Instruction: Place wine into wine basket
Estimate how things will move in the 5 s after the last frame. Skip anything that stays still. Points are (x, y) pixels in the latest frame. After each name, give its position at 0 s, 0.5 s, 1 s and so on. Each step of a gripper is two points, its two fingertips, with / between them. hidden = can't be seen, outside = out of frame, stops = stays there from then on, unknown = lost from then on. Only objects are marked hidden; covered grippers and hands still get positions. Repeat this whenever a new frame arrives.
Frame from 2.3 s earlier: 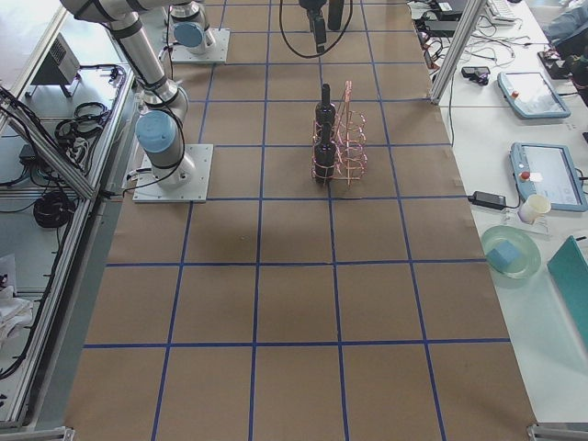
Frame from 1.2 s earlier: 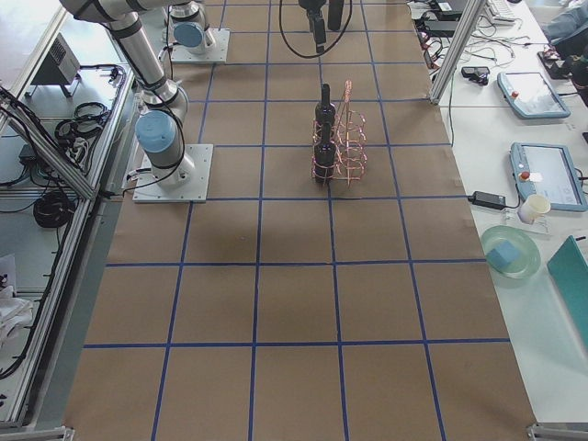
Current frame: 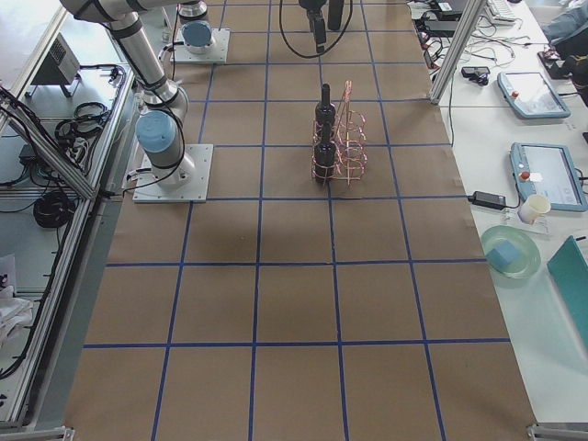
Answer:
dark wine bottle: (335, 9) (335, 9) (335, 9) (335, 9) (335, 9) (335, 9) (335, 9) (335, 9) (335, 9) (332, 14) (329, 20)

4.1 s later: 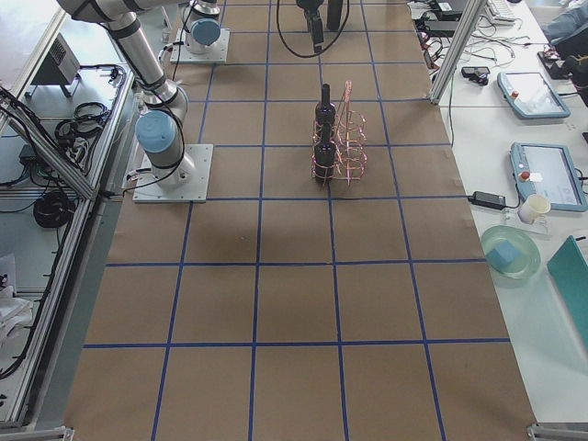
dark wine bottle: (334, 9) (331, 15) (328, 22) (316, 35) (297, 55) (288, 66) (285, 69) stops
robot's left gripper: outside outside outside (319, 7)/(319, 11) (299, 28)/(297, 33) (290, 41)/(288, 46) (287, 46)/(285, 51) (287, 47)/(284, 52) (295, 32)/(289, 45) (312, 10)/(308, 23) outside
robot's right gripper: (313, 34)/(318, 54) (312, 34)/(318, 54) (312, 34)/(318, 54) (312, 34)/(318, 54) (312, 34)/(318, 54) (312, 34)/(318, 54) (312, 34)/(318, 54) (312, 34)/(318, 54) (311, 34)/(317, 54) (306, 29)/(311, 49) (298, 18)/(299, 38)

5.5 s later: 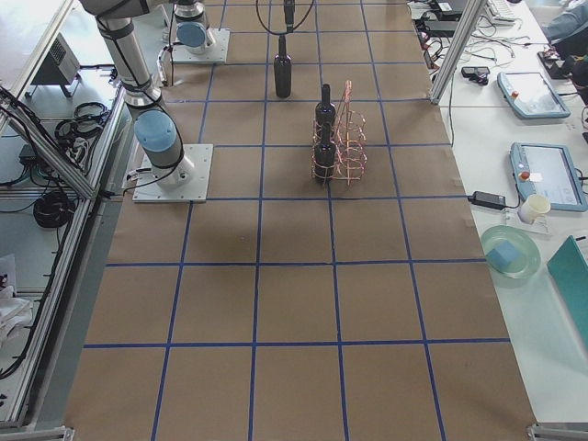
dark wine bottle: (283, 72) (283, 72) (283, 72) (283, 72) (283, 72) (283, 72) (284, 67) (283, 66) (283, 72) (289, 87) (299, 97)
robot's right gripper: (291, 17)/(290, 33) (289, 25)/(287, 39) (283, 33)/(281, 47) (282, 35)/(280, 50) (281, 38)/(280, 51) (281, 42)/(280, 51) (281, 42)/(281, 48) (282, 35)/(281, 40) (281, 40)/(279, 45) (282, 53)/(279, 59) (299, 72)/(296, 78)

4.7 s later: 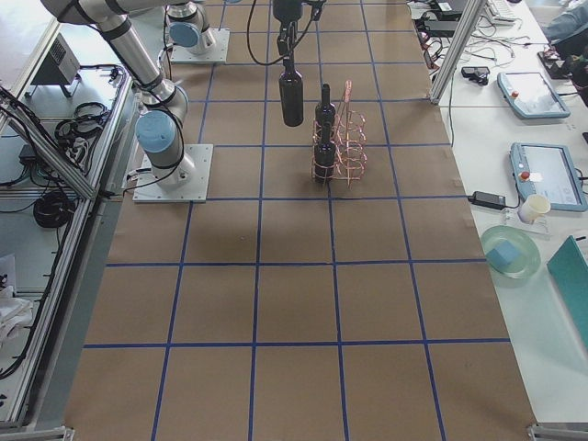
dark wine bottle: (291, 93) (304, 99) (317, 105) (324, 111) (327, 114) (328, 115) (329, 117) (328, 121) (328, 125) (328, 130) (328, 133)
robot's right gripper: (289, 61)/(286, 67) (305, 75)/(302, 82) (315, 78)/(312, 85) (324, 86)/(320, 93) (331, 85)/(328, 92) (330, 87)/(326, 93) (330, 88)/(326, 95) (330, 93)/(326, 100) (327, 99)/(324, 106) (329, 104)/(325, 111) (329, 107)/(326, 114)

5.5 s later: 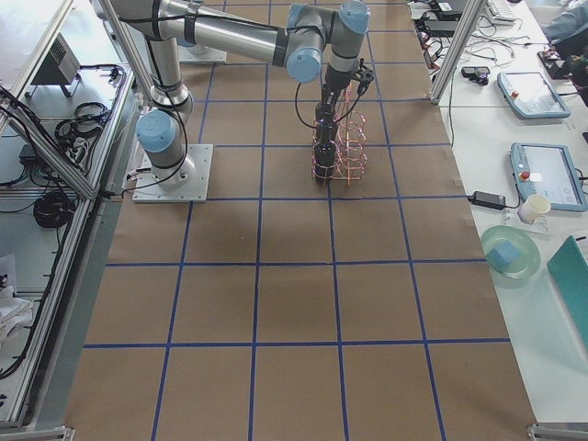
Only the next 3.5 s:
robot's right gripper: (328, 113)/(325, 119) (328, 113)/(324, 119) (336, 102)/(329, 116) (332, 68)/(327, 84) (314, 43)/(315, 59) (316, 42)/(319, 61) (312, 43)/(317, 62) (310, 44)/(314, 63)

